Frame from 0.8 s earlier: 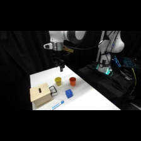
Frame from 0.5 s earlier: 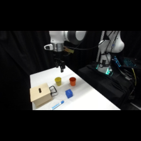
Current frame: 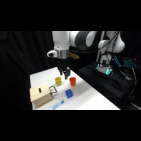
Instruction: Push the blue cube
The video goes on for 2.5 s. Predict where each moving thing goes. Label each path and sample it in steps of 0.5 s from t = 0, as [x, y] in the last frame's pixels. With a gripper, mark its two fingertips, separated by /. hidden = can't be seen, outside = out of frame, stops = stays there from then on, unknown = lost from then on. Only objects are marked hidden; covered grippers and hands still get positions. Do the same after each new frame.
black robot gripper: [61, 75]/[66, 79] [65, 82]/[66, 83] [66, 89]/[67, 89] [67, 91]/[68, 92] [67, 91]/[67, 91] [64, 84]/[67, 87]

